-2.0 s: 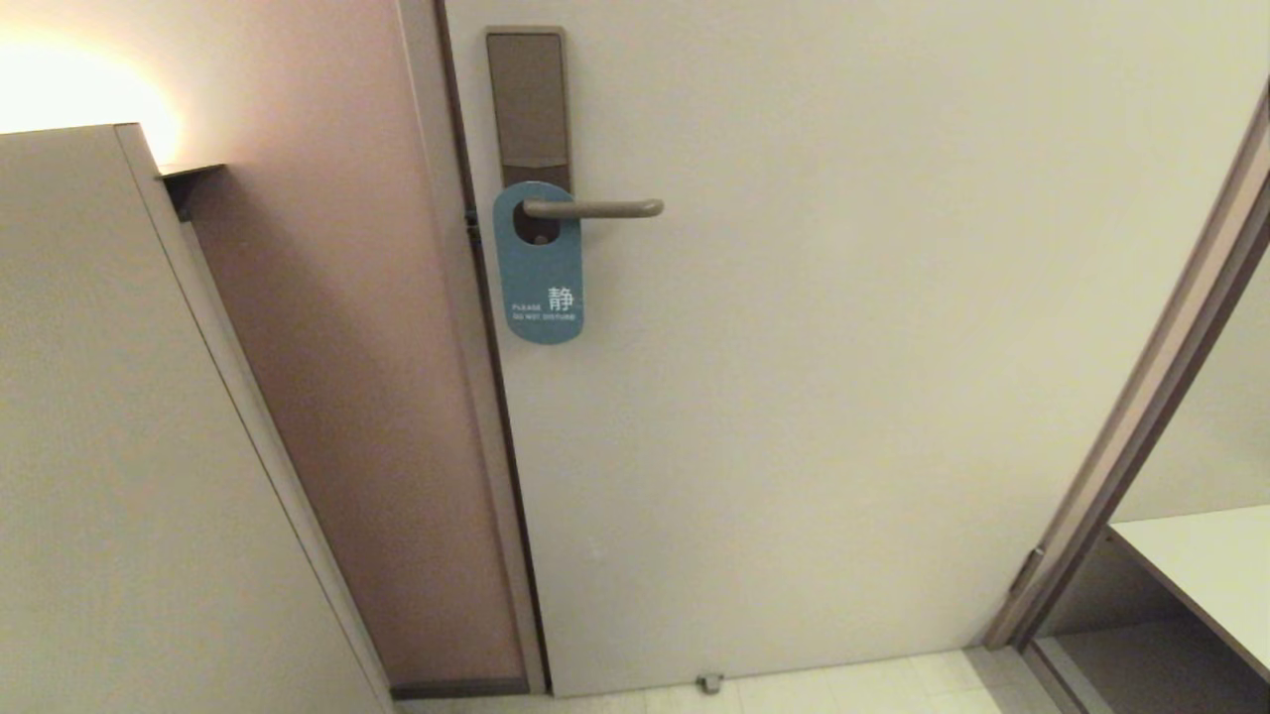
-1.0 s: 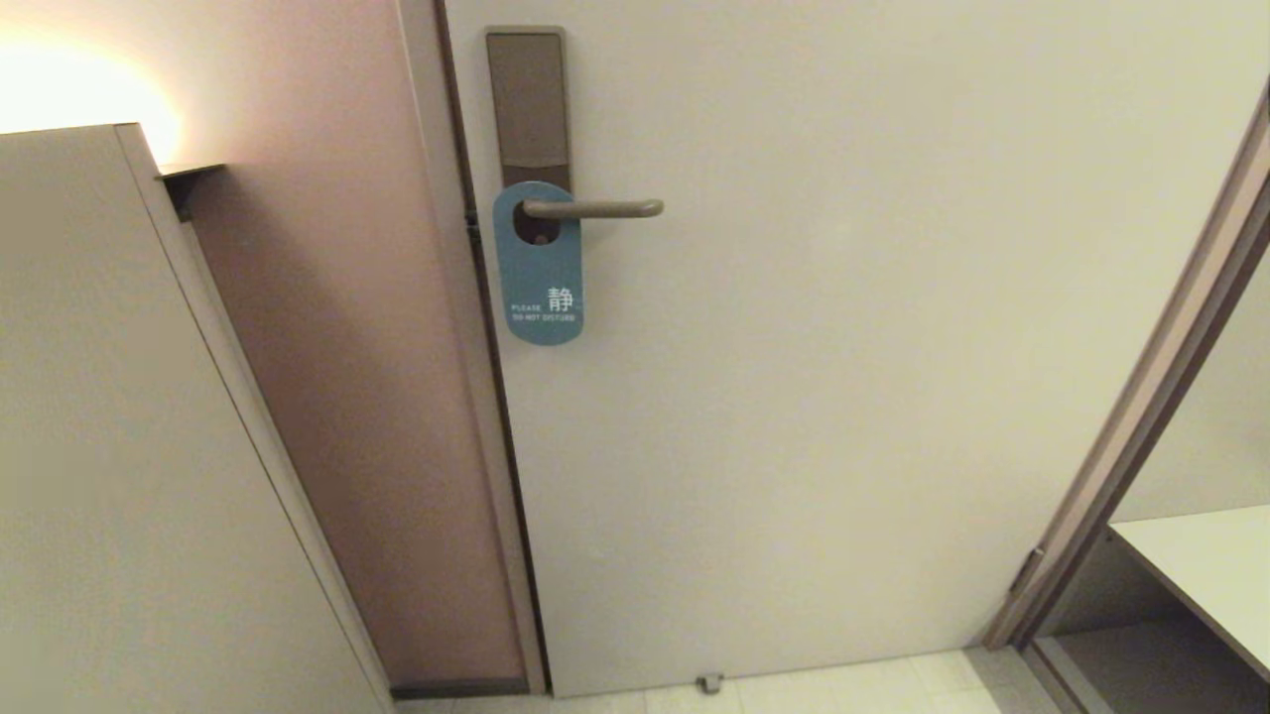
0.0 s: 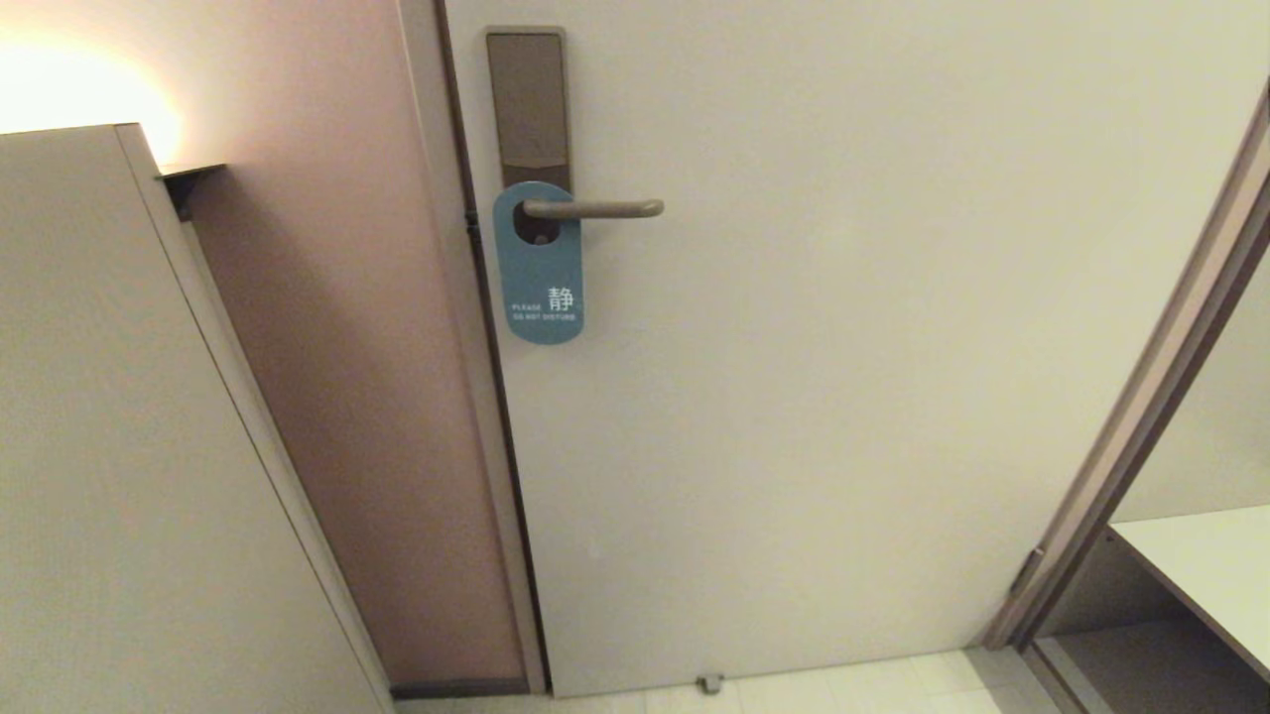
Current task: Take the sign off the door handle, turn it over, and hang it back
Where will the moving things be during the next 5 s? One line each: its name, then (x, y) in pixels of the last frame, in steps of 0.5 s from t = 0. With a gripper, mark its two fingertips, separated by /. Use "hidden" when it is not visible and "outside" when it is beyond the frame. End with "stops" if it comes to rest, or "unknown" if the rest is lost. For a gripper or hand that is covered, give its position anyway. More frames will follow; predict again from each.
robot's left gripper: outside (91, 617)/(93, 617) (184, 496)/(187, 497) (269, 412)/(271, 413) (349, 341)/(351, 341) (390, 350)/(392, 350) (399, 354)/(401, 354) (431, 338)/(432, 338) (449, 330)/(451, 330) (466, 323)/(466, 323) (479, 323)/(480, 323)

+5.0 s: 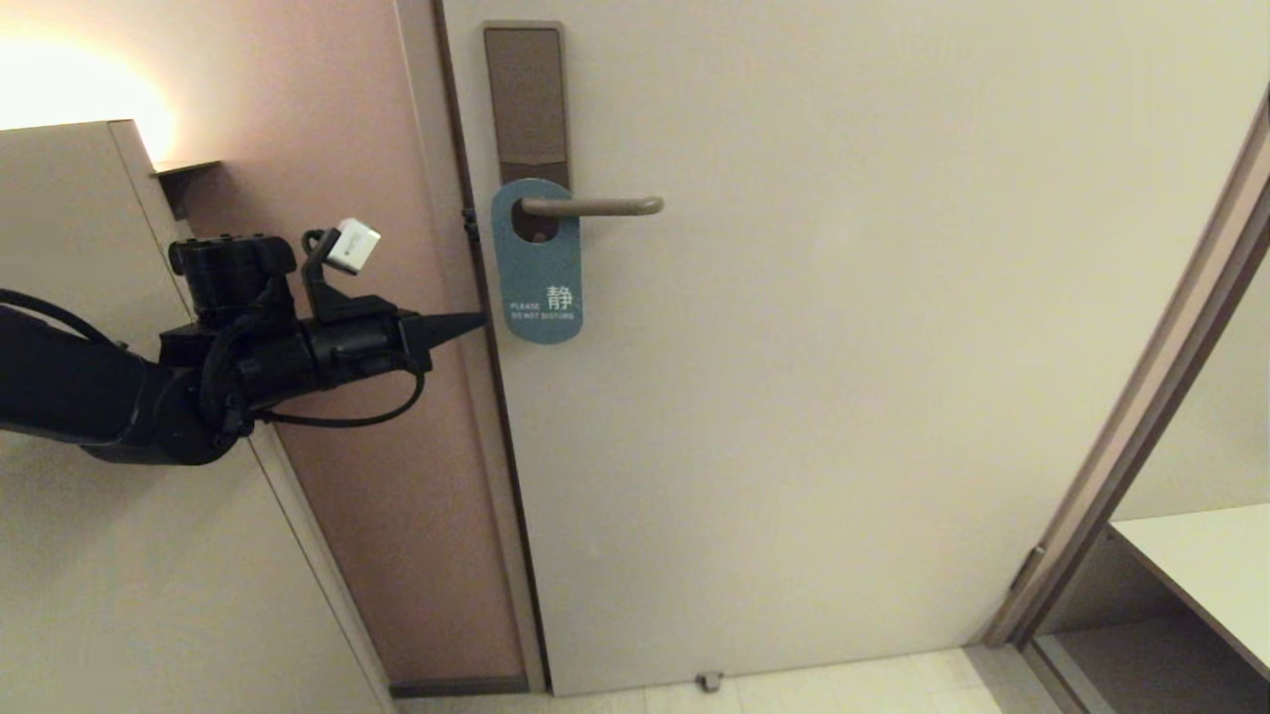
robot's left gripper: (479, 323)/(480, 323) (484, 323)/(485, 324) (477, 325)/(499, 330) (463, 325)/(486, 335) (468, 311)/(489, 324) (486, 308)/(501, 324) (509, 309)/(522, 328) (512, 310)/(525, 329) (512, 307)/(524, 327) (510, 311)/(522, 331) (526, 312)/(538, 333)

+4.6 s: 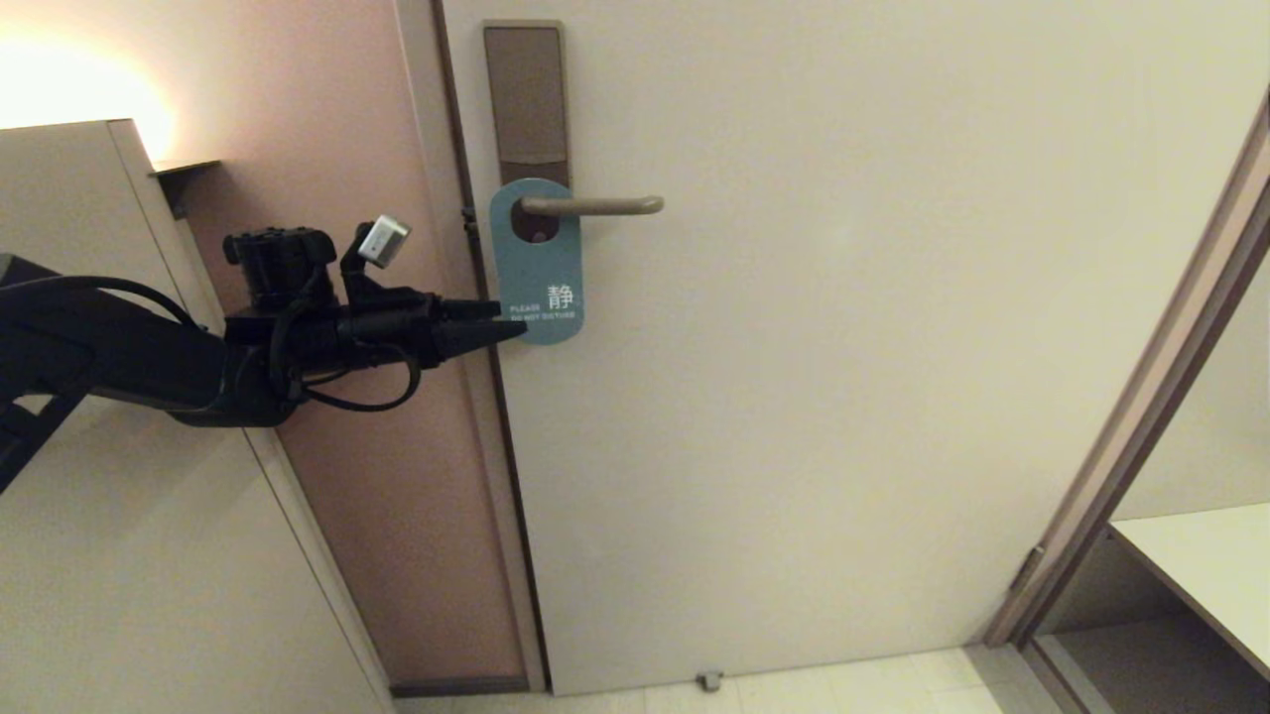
robot's left gripper: (510, 311)/(522, 331) (528, 312)/(540, 334) (536, 307)/(549, 329) (538, 301)/(553, 323) (543, 302)/(559, 324) (544, 302)/(560, 325) (546, 299)/(555, 312) (550, 301)/(550, 302) (552, 294)/(552, 294) stops

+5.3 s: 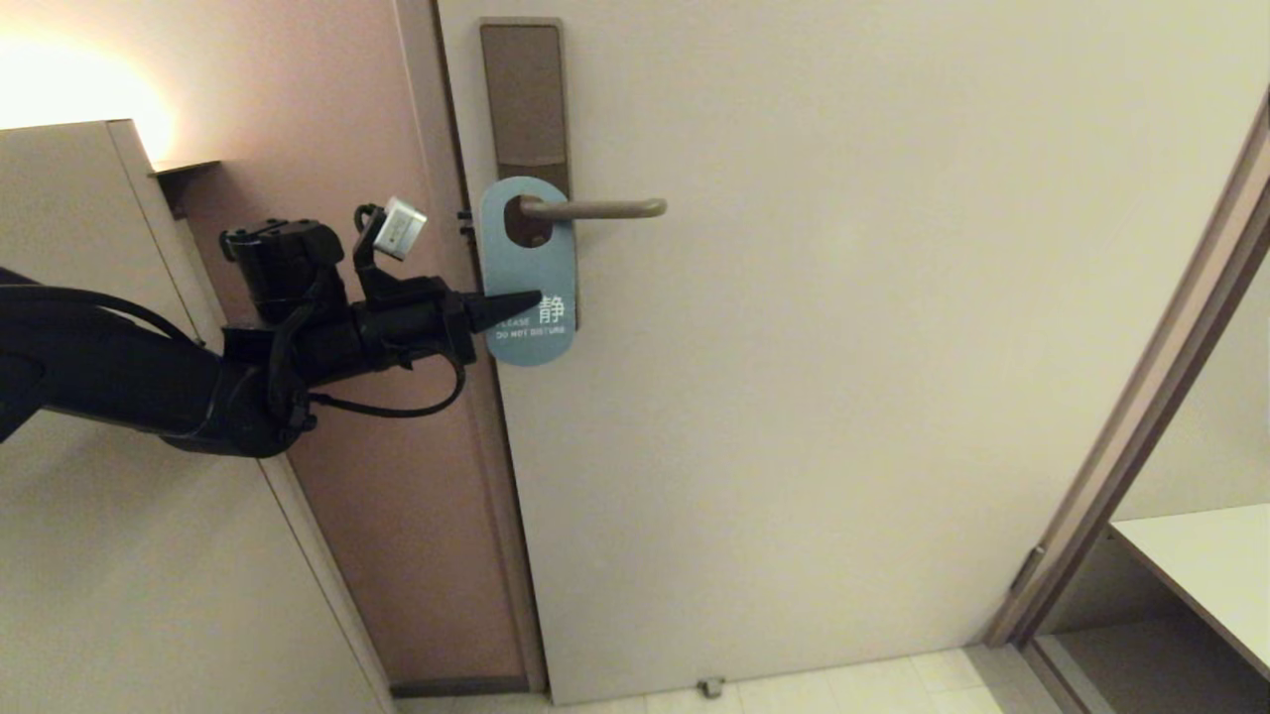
blue do-not-disturb sign: (528, 270) (535, 266) (543, 262) (554, 260) (564, 262) (572, 260) (582, 257) (594, 251) (606, 248) (619, 248) (632, 248)
robot's left gripper: (536, 301)/(537, 302) (537, 296)/(538, 297) (549, 290)/(550, 291) (552, 292)/(554, 293) (568, 290)/(570, 291) (574, 286)/(576, 287) (577, 288)/(579, 289) (593, 285)/(596, 286) (605, 268)/(607, 269) (614, 267)/(616, 267) (626, 269)/(629, 269)

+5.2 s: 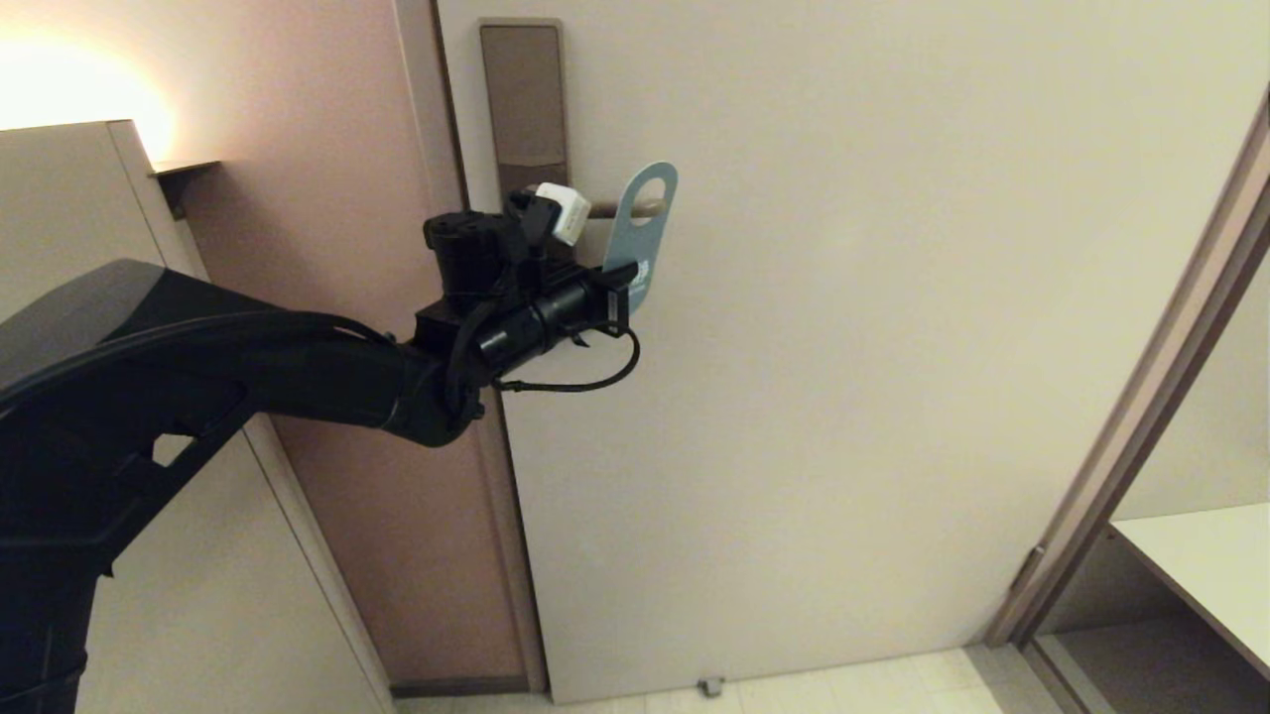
blue do-not-disturb sign: (637, 248) (657, 282) (676, 317) (698, 351) (748, 375) (798, 399) (821, 376) (847, 366) (875, 358) (901, 352) (899, 358)
robot's left gripper: (629, 269)/(632, 270) (654, 274)/(657, 274) (666, 306)/(668, 307) (695, 382)/(698, 384) (758, 405)/(760, 407) (792, 451)/(794, 454) (813, 427)/(815, 429) (829, 405)/(831, 407) (857, 384)/(859, 386) (891, 399)/(893, 401) (887, 401)/(889, 403)
robot's right gripper: outside outside outside outside outside outside outside outside (1209, 596)/(1210, 595) (1053, 528)/(1054, 527) (991, 556)/(1025, 522)

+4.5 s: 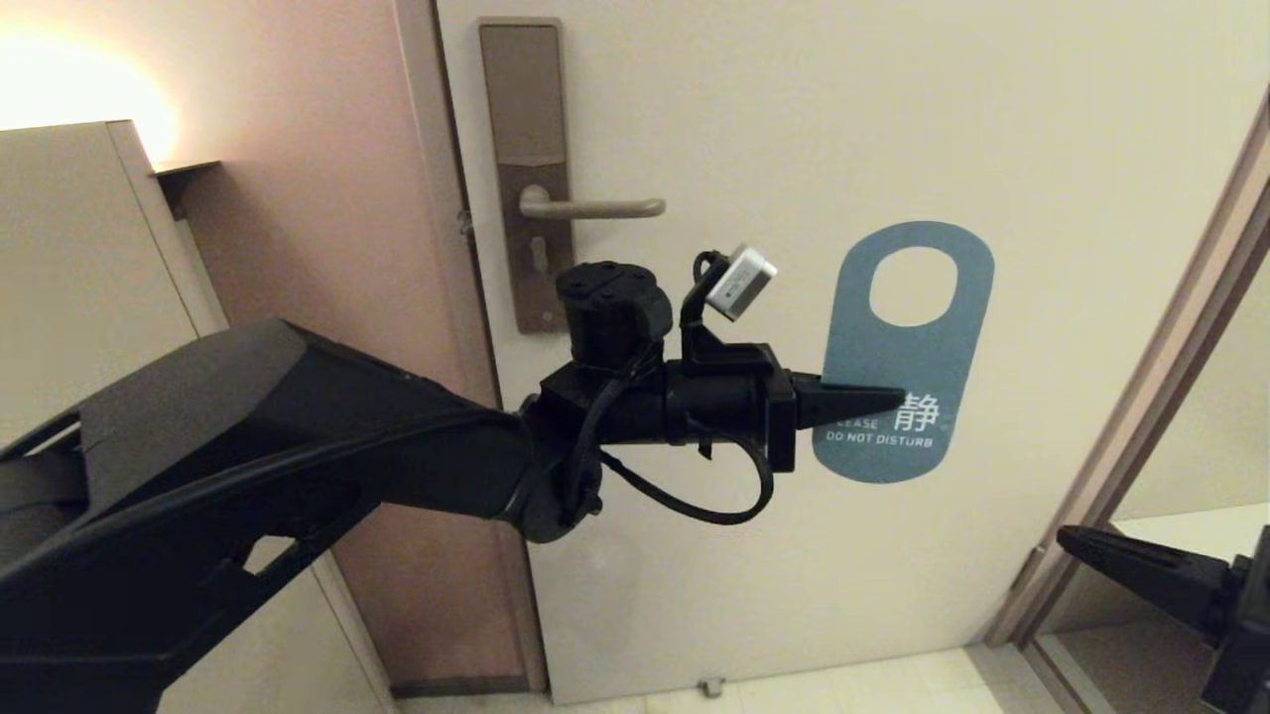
blue do-not-disturb sign: (901, 351) (899, 358) (899, 363) (907, 367) (915, 370) (921, 370) (923, 377) (926, 375) (939, 381) (949, 386) (956, 390)
robot's left gripper: (890, 399)/(892, 400) (887, 400)/(889, 402) (888, 409)/(890, 411) (898, 411)/(900, 412) (902, 415)/(904, 417) (913, 413)/(915, 415) (913, 418)/(915, 419) (915, 415)/(917, 417) (921, 416)/(923, 418) (936, 425)/(938, 426) (927, 407)/(960, 439)
robot's right gripper: (1060, 529)/(1061, 528) (994, 556)/(1025, 522) (952, 529)/(993, 484) (922, 532)/(950, 472) (903, 521)/(924, 455) (885, 503)/(905, 434) (880, 498)/(901, 433) (883, 491)/(898, 441) (893, 464)/(893, 462) (896, 472)/(896, 471) (902, 478)/(902, 476)

